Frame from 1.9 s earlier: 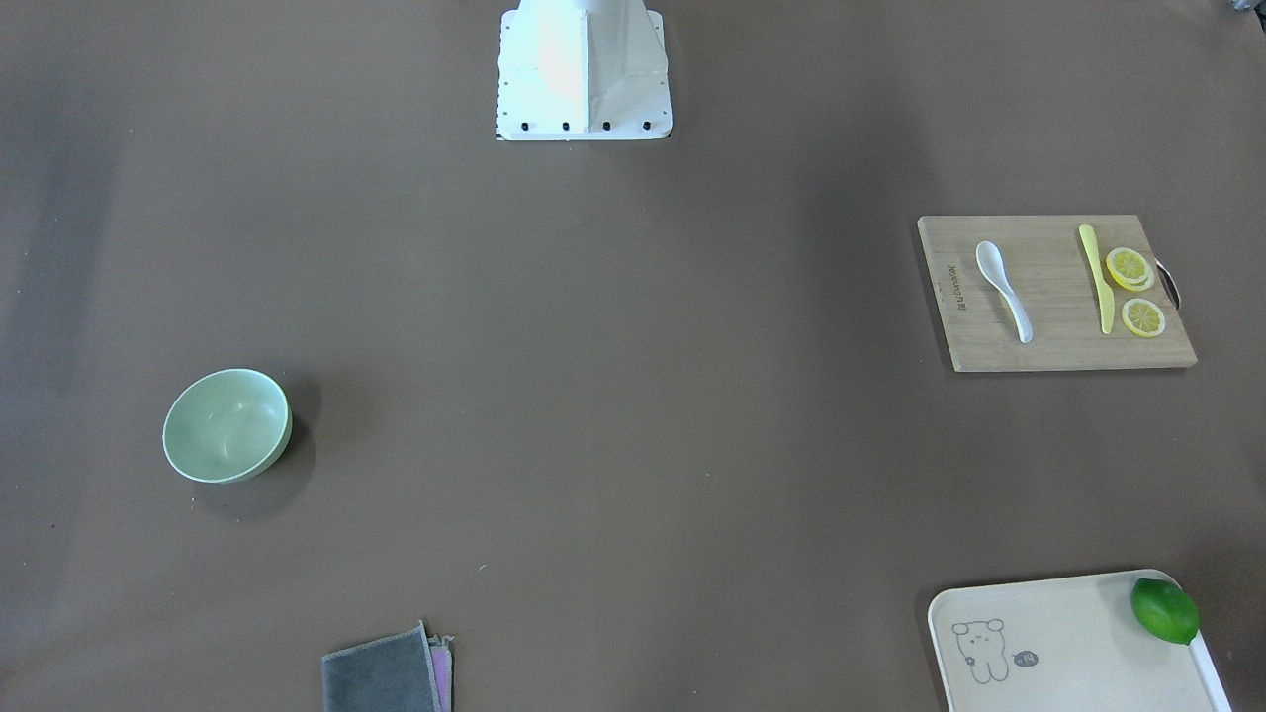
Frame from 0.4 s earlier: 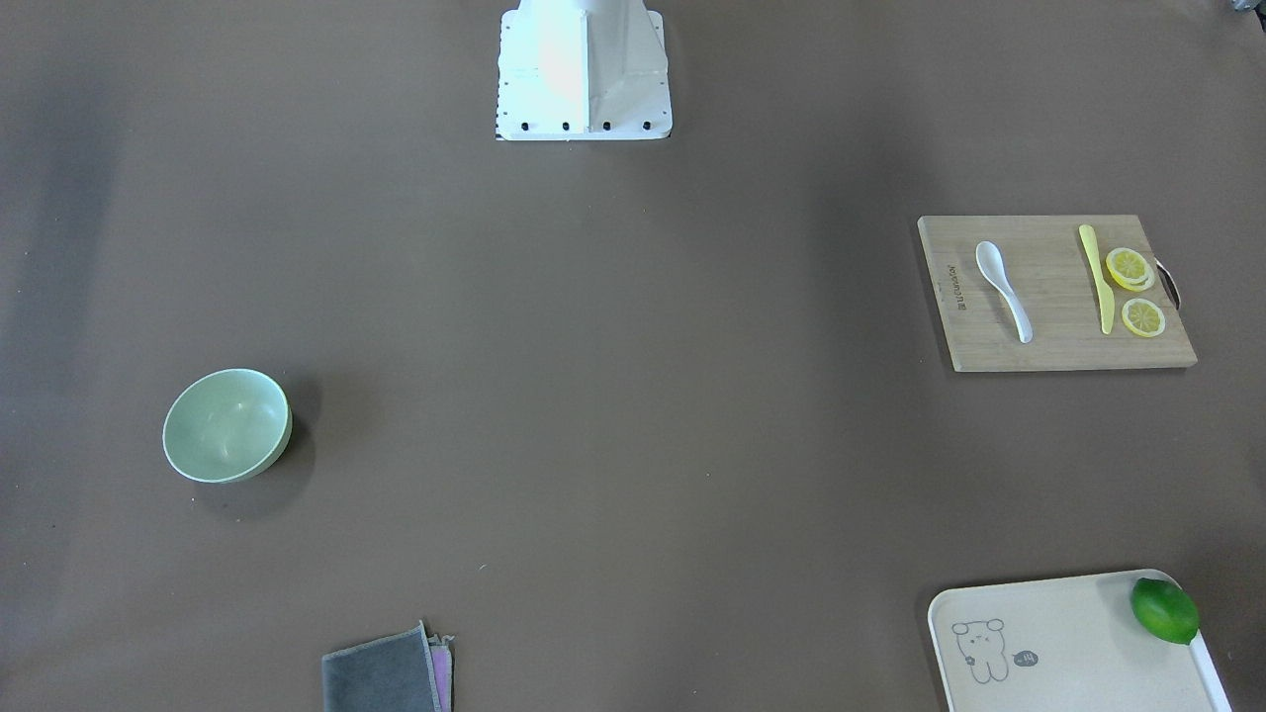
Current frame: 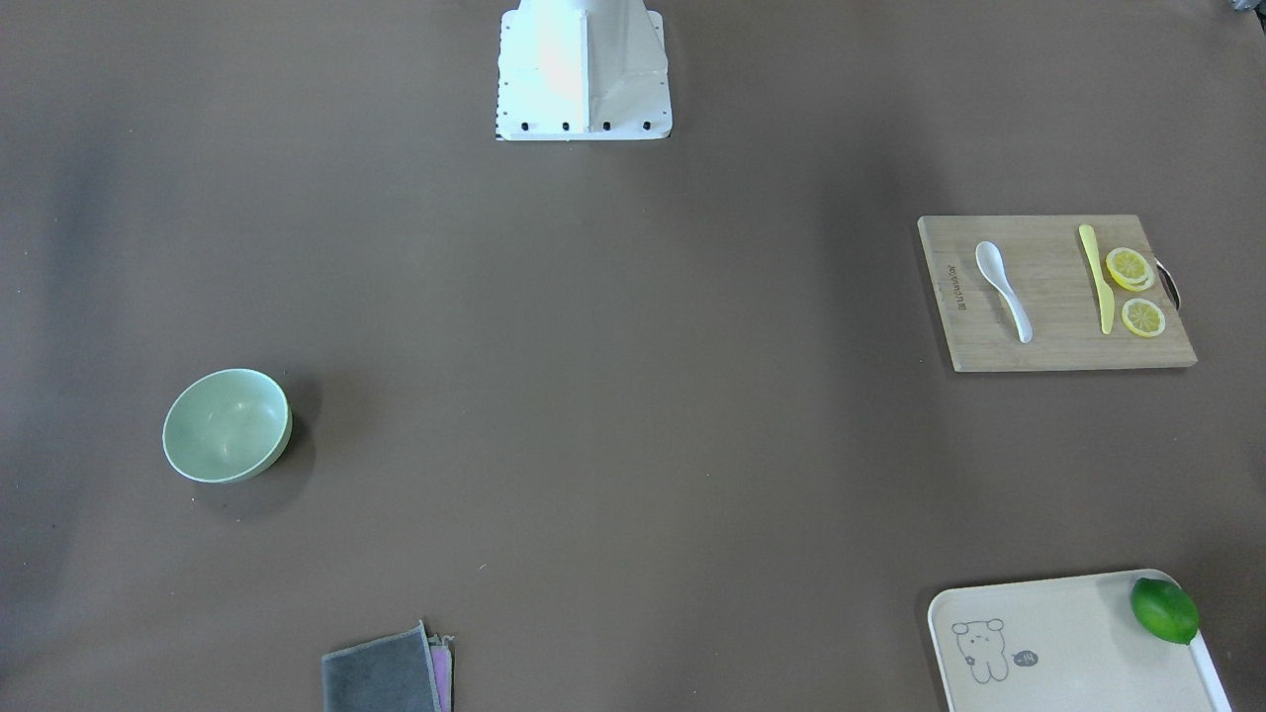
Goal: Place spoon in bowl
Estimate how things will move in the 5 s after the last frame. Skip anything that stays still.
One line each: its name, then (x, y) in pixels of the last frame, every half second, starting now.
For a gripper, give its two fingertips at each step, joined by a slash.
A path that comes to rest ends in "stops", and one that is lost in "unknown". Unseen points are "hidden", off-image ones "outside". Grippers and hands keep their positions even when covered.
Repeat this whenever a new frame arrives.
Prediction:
light green bowl: (228, 425) (228, 425) (228, 425) (261, 421) (327, 413) (518, 361) (611, 321) (601, 325) stops
robot's left gripper: outside outside outside/(1255, 229) outside/(1251, 229) outside/(1248, 227) outside/(1240, 227) outside/(1194, 233) (1216, 274)/(1150, 245) (1109, 299)/(1048, 293) (1061, 308)/(1003, 311) (1053, 312)/(1003, 315)
robot's right gripper: outside (73, 333)/outside (189, 411)/(111, 417) (227, 434)/(161, 433) (279, 425)/(267, 425) (478, 379)/(474, 378) (568, 326)/(562, 325) (553, 351)/(505, 347) (311, 361)/(223, 369) (4, 329)/outside outside

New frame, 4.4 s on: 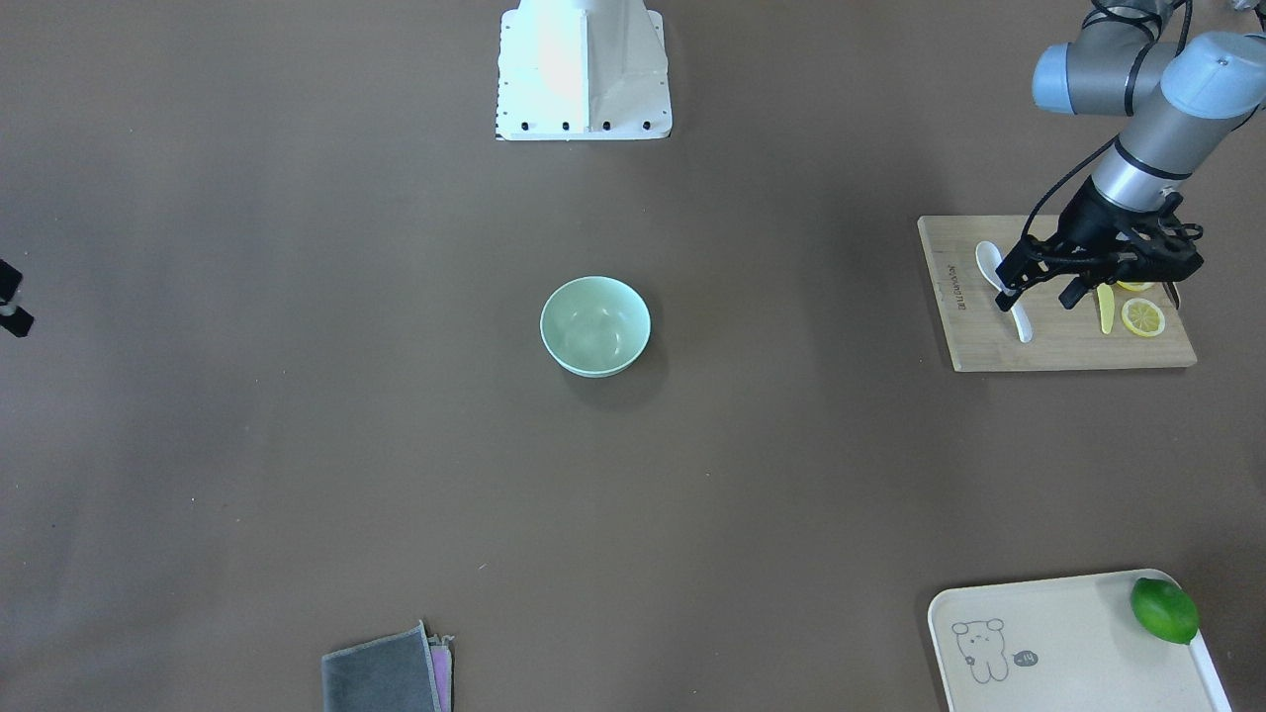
white soup spoon: (1003, 287) (1003, 287) (1003, 287) (1003, 287) (947, 289) (888, 292) (818, 298) (691, 317) (622, 331) (612, 340) (605, 346)
robot's left gripper: (1061, 307)/(1002, 309) (1055, 312)/(1004, 316) (1042, 309)/(992, 313) (1026, 309)/(986, 311) (1013, 312)/(996, 312) (965, 300)/(956, 299) (812, 327)/(802, 328) (658, 350)/(648, 351) (635, 339)/(608, 341) (716, 292)/(645, 291) (990, 229)/(900, 227)
robot's right gripper: (29, 333)/outside outside outside outside outside outside outside outside outside outside outside

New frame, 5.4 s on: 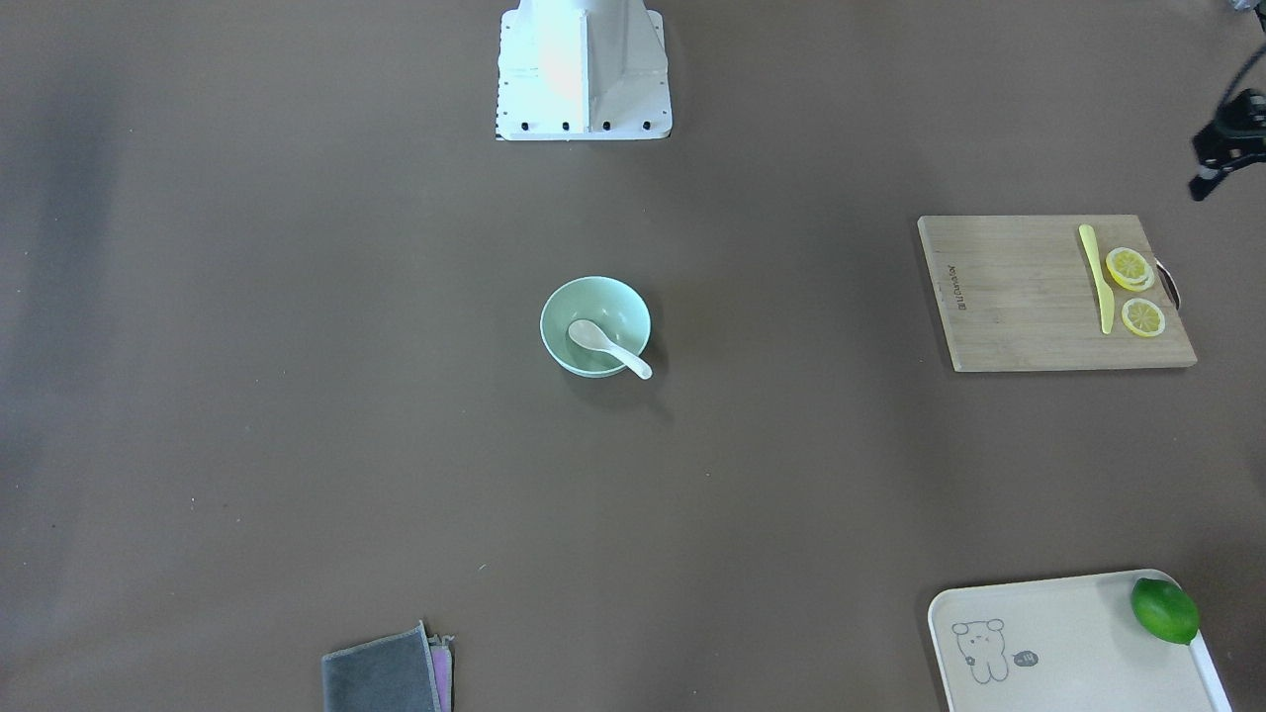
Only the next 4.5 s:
robot's left gripper: outside/(1192, 197) outside outside outside stops

